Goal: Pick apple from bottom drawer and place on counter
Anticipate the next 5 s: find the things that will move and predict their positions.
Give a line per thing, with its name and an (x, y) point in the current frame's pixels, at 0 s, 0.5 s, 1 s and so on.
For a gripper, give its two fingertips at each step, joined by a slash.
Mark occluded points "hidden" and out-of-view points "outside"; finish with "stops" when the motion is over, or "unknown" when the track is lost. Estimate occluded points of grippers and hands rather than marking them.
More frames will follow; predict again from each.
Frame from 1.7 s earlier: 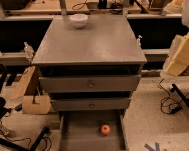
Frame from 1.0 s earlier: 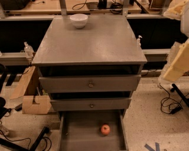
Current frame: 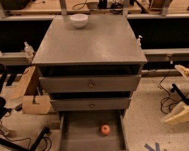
robot gripper with yellow fingers: (175, 67)/(161, 121) (172, 69)/(160, 122) (163, 76)/(153, 127) (148, 93)/(138, 135) (140, 101)/(130, 138) (136, 106)/(125, 139) (132, 111)/(120, 141) (127, 112)/(116, 139) (123, 113)/(114, 139) (117, 113)/(109, 139) (111, 115)/(103, 139)

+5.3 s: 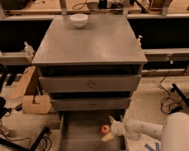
red apple: (105, 130) (105, 130) (105, 130) (105, 130) (103, 131) (102, 132) (102, 133) (105, 132) (111, 129) (116, 123) (120, 115)
robot gripper with yellow fingers: (110, 116)/(102, 140) (108, 118)/(100, 141) (107, 119)/(100, 142) (106, 121)/(99, 141) (103, 125)/(99, 136) (103, 125)/(99, 137) (101, 127)/(98, 139) (104, 125)/(101, 138) (110, 122)/(107, 136) (115, 115)/(112, 130) (118, 106)/(115, 122)

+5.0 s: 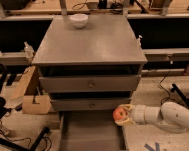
red apple: (120, 115) (119, 103) (118, 91) (116, 75) (113, 53) (111, 37) (111, 29) (106, 32) (100, 35) (98, 35) (97, 35)
robot gripper with yellow fingers: (118, 106)/(115, 122) (117, 94)/(114, 110) (116, 82)/(112, 99) (114, 66)/(110, 84) (112, 44)/(107, 62) (110, 29)/(106, 47) (110, 21)/(106, 38) (105, 24)/(101, 40) (100, 27)/(96, 42) (98, 28)/(94, 42) (97, 28)/(93, 42)

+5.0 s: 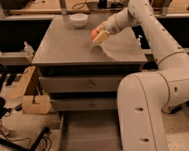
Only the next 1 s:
robot gripper with yellow fingers: (97, 28)/(93, 42) (97, 27)/(92, 42) (99, 23)/(92, 46)

